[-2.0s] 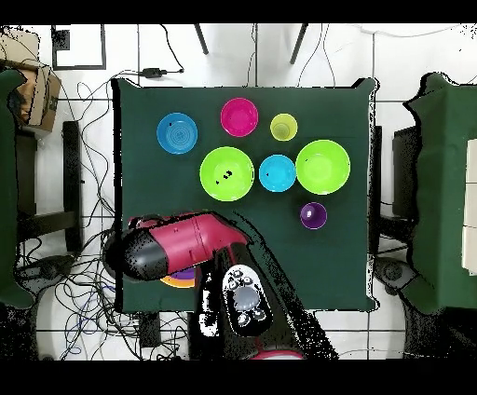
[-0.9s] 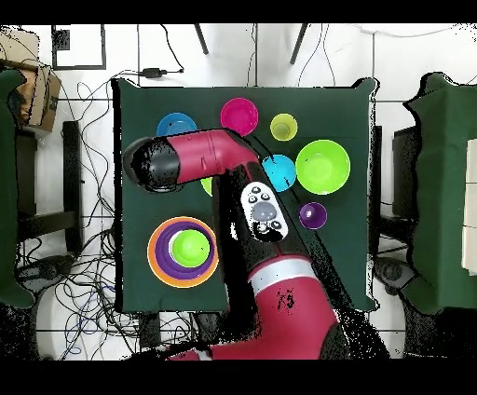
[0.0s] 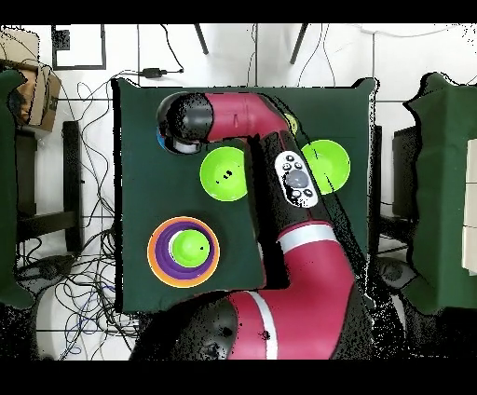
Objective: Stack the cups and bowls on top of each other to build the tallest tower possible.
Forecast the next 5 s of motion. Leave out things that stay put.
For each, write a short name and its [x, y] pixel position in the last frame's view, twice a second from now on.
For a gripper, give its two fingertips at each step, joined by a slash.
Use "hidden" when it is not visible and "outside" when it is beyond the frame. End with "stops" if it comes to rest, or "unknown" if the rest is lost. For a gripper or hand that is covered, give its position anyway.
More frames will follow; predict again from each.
gripper: [179, 130]/[195, 133] [204, 123]/[219, 127] [222, 117]/[238, 121] [225, 129]/[241, 132] [219, 144]/[235, 146] [217, 151]/[232, 152] [211, 149]/[227, 151] [196, 146]/[212, 146] [190, 140]/[206, 141] stops

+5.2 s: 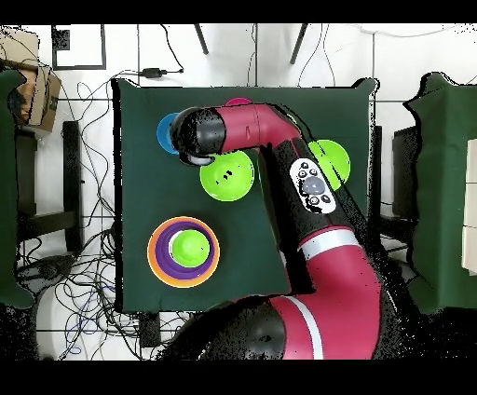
gripper: [190, 140]/[205, 140] [191, 141]/[206, 141] [193, 139]/[208, 140] [195, 137]/[211, 138] [206, 135]/[221, 137] [219, 144]/[225, 144] [218, 141]/[218, 141] [210, 144]/[215, 144] [199, 145]/[214, 145] [198, 159]/[212, 158] [202, 166]/[215, 165]

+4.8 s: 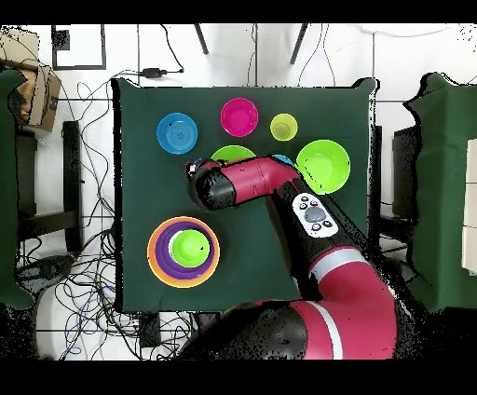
large green bowl: [233, 172] [230, 169] [233, 167] [228, 159] [225, 153] [223, 151] [225, 160] [227, 184] [218, 202] [213, 216] [203, 228]
gripper: [200, 163]/[214, 162] [204, 166]/[213, 165] [207, 164]/[212, 164] [207, 158]/[207, 158] [196, 152]/[196, 152] [191, 141]/[191, 141] [193, 147]/[193, 147] [194, 175]/[194, 175] [192, 199]/[192, 199] [189, 212]/[189, 212] [178, 225]/[178, 225]

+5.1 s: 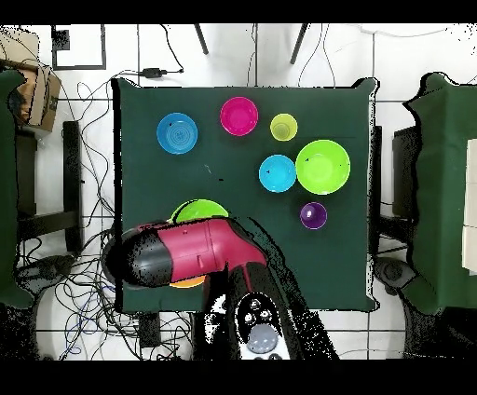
large green bowl: [200, 231] [193, 248] [182, 258] [188, 250] stops
gripper: [175, 228]/[175, 228] [165, 244]/[166, 244] [159, 247]/[176, 249] [150, 250]/[168, 251] [145, 239]/[163, 240] [155, 200]/[172, 203] [160, 170]/[177, 172] [155, 148]/[172, 151] [202, 124]/[219, 129] [271, 111]/[286, 117] [295, 114]/[309, 120]

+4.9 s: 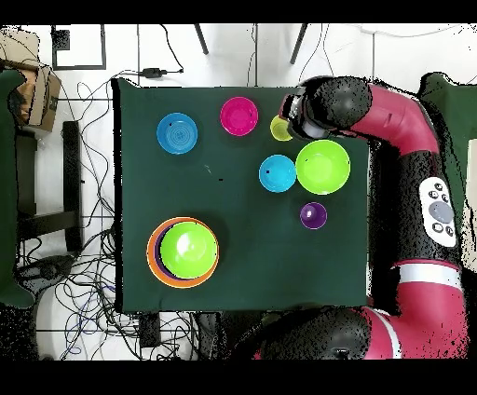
gripper: [294, 113]/[308, 119] [296, 111]/[311, 117] [296, 121]/[311, 127] [296, 137]/[311, 142] [302, 148]/[317, 153] [299, 160]/[314, 165] [293, 175]/[307, 179] [288, 189]/[302, 193] [291, 196]/[305, 200] [302, 204]/[315, 208] [300, 205]/[313, 208]

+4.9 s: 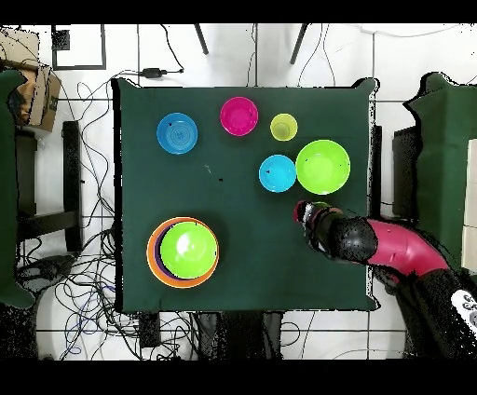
purple cup: hidden [312, 215] [300, 207] [302, 202] [305, 197] [302, 198] [294, 198] [285, 196] [267, 195] [232, 198] [209, 206]
large green bowl: [323, 167] [323, 167] [323, 167] [325, 164] [328, 161] stops
gripper: [303, 205]/[317, 209] [291, 205]/[305, 208] [278, 204]/[291, 206] [280, 203]/[291, 205] [294, 188]/[299, 188] [293, 190]/[294, 190] [283, 195]/[283, 195] [278, 192]/[278, 192] [258, 192]/[258, 192] [222, 193]/[222, 193] [201, 202]/[201, 202]

